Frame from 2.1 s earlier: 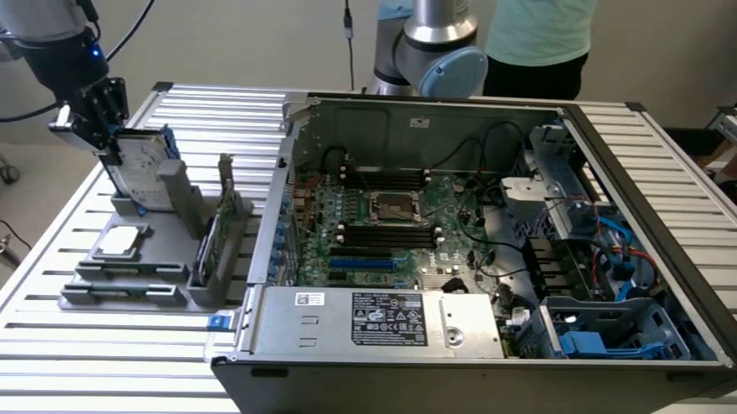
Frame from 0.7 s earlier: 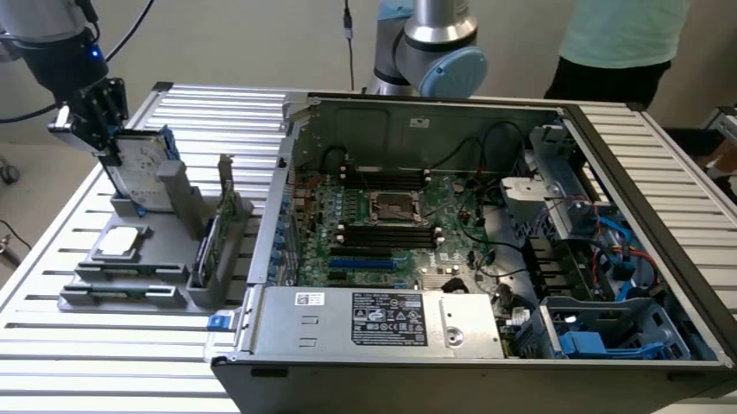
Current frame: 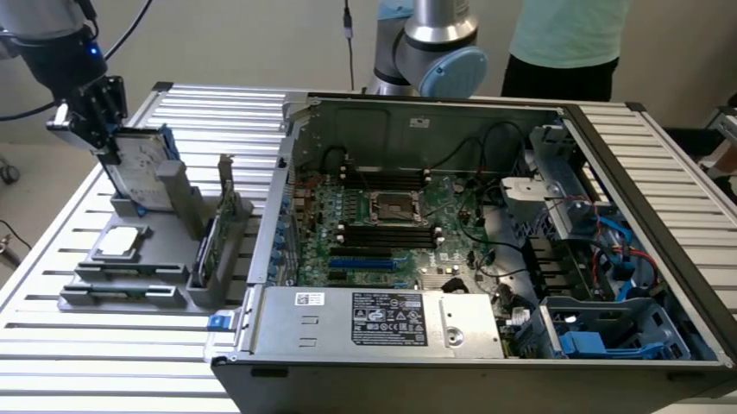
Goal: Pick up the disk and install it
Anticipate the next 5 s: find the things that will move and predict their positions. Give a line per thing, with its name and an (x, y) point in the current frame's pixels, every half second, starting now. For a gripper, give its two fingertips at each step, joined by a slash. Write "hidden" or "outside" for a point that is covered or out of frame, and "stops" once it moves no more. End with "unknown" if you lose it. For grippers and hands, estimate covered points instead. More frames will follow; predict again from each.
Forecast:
hard disk in blue caddy: (146, 170) (144, 165) (139, 156) (134, 144) (129, 131) (131, 117) (139, 102) (150, 87) (162, 70) (176, 53) (189, 38)
gripper: (124, 156)/(118, 166) (122, 152)/(115, 162) (117, 142)/(110, 152) (110, 129)/(102, 139) (104, 116)/(96, 125) (105, 101)/(97, 111) (113, 86)/(105, 95) (124, 70)/(116, 79) (135, 53)/(127, 62) (147, 35)/(139, 44) (159, 15)/(152, 24)

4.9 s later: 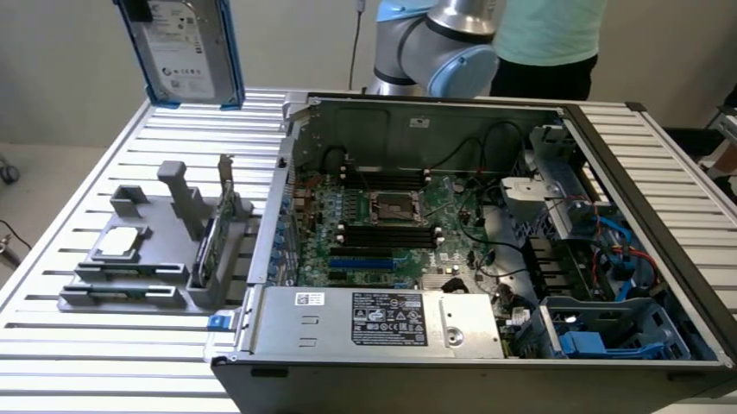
hard disk in blue caddy: (187, 40) (200, 29) (213, 20) (227, 24) (240, 28) (254, 31) (269, 35) (286, 39) (303, 43) (320, 47) (339, 51)
gripper: (157, 19)/(149, 28) outside/(163, 7) outside/(178, 1) outside/(191, 6) (211, 3)/(205, 12) (226, 9)/(220, 18) (241, 13)/(237, 22) (258, 16)/(254, 26) (275, 19)/(272, 29) (293, 23)/(290, 33) (311, 26)/(309, 37)

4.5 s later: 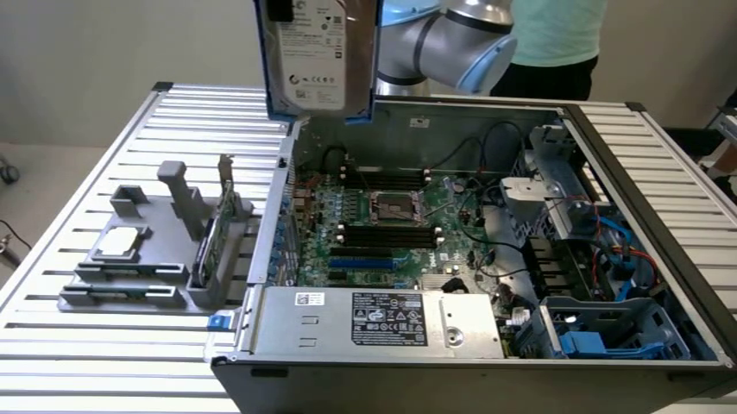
hard disk in blue caddy: (320, 47) (339, 51) (357, 55) (376, 60) (396, 66) (415, 72) (435, 79) (457, 85) (480, 92) (503, 100) (527, 109)
gripper: (293, 23)/(290, 33) (311, 26)/(309, 37) (330, 30)/(329, 41) (350, 35)/(350, 45) (369, 39)/(370, 51) (388, 46)/(390, 58) (408, 55)/(411, 67) (428, 63)/(432, 76) (449, 72)/(454, 86) (471, 81)/(477, 96) (494, 91)/(502, 107)

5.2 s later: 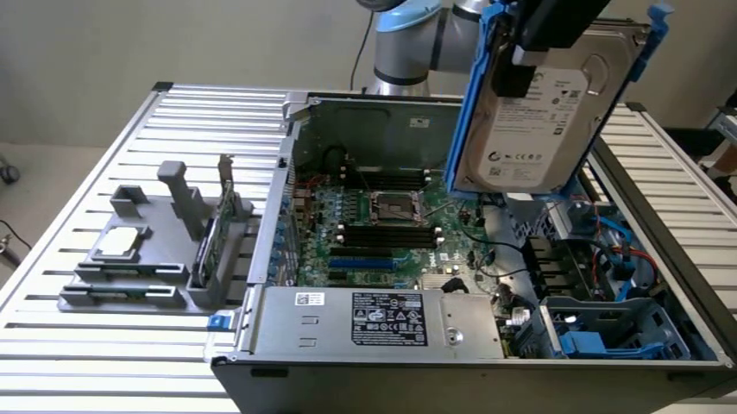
hard disk in blue caddy: (538, 113) (565, 123) (593, 136) (621, 149) (644, 169) (667, 188) (677, 203) (678, 216) (679, 229) (678, 241) (668, 246)
gripper: (504, 95)/(512, 111) (529, 106)/(540, 123) (557, 117)/(569, 136) (587, 130)/(601, 149) (616, 144)/(632, 164) (641, 163)/(659, 186) (659, 185)/(678, 208) (665, 201)/(685, 225) (658, 210)/(677, 234) (650, 218)/(668, 242) (642, 225)/(659, 249)

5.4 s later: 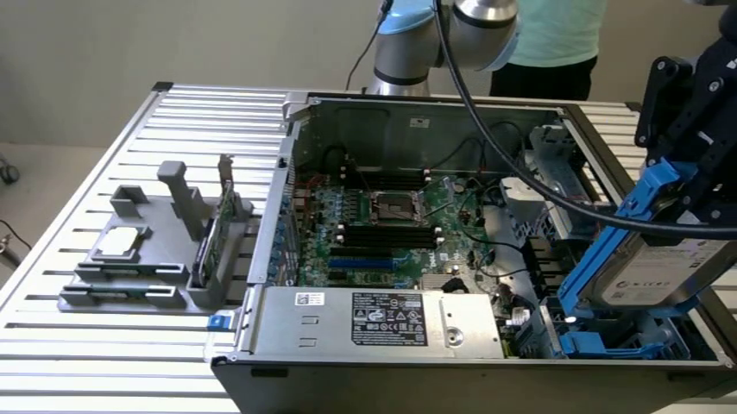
hard disk in blue caddy: (661, 250) (660, 254) (659, 256) (658, 257) (657, 258) (656, 258) (654, 260) (652, 262) (649, 265) stops
gripper: (635, 227)/(651, 251) (634, 234)/(650, 257) (634, 235)/(649, 258) (634, 235)/(649, 258) (632, 235)/(647, 259) (631, 236)/(646, 259) (628, 238)/(643, 261) (626, 240)/(640, 263) (624, 242)/(638, 265) stops

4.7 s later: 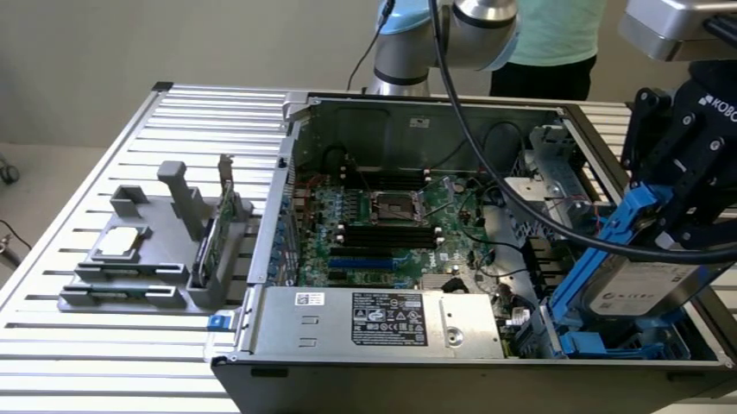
hard disk in blue caddy: (647, 266) (646, 267) (644, 269) (641, 270) (639, 273) (636, 276) (632, 281) (628, 285) (624, 289) (620, 293) (616, 297)
gripper: (621, 242)/(635, 265) (619, 243)/(632, 266) (616, 245)/(630, 267) (614, 246)/(627, 269) (612, 248)/(625, 271) (609, 251)/(621, 274) (605, 255)/(617, 277) (601, 259)/(613, 281) (597, 264)/(608, 285) (593, 267)/(604, 289) (591, 271)/(602, 293)

